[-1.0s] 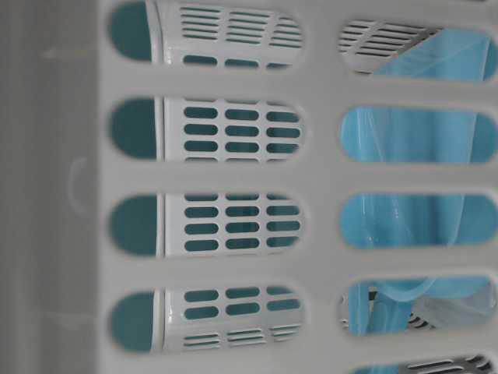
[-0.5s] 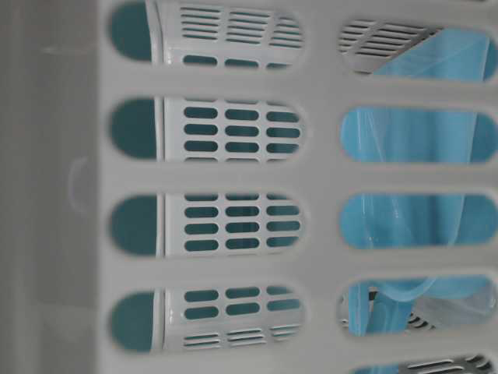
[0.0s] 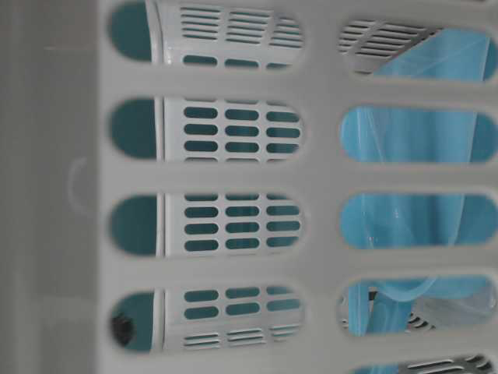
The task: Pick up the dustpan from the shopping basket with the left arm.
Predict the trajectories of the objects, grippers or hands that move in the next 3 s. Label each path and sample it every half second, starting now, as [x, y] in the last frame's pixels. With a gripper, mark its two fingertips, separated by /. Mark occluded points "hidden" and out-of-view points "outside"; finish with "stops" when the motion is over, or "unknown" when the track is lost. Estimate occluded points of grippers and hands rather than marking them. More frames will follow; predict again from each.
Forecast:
blue plastic dustpan: [420, 175] [420, 175] [420, 175] [417, 173] [269, 162] [117, 148] hidden
black robot gripper: [132, 333]/[129, 321] [192, 327]/[190, 314] [351, 361]/[331, 312] [419, 334]/[399, 309] [274, 264]/[257, 257] [155, 250]/[138, 244] outside

